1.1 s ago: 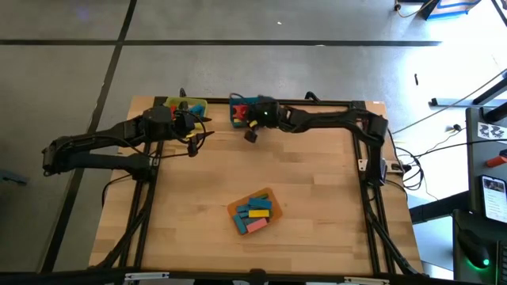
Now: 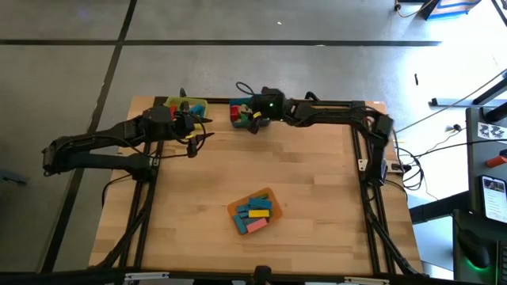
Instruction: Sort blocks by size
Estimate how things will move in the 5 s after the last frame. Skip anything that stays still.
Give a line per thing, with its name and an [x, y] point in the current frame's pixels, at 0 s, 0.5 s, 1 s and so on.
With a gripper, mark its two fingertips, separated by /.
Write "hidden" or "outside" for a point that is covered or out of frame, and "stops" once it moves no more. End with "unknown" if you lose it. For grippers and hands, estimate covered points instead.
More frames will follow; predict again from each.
robot's left gripper: [212, 122]/[214, 132] [216, 123]/[218, 133] [218, 125]/[220, 135] [220, 133]/[221, 142] [213, 136]/[214, 145] [205, 137]/[208, 144] [197, 133]/[200, 140] stops
robot's right gripper: [241, 112]/[244, 105] [268, 124]/[269, 119] [295, 142]/[295, 141] [313, 144]/[314, 142] [319, 144]/[320, 143] stops

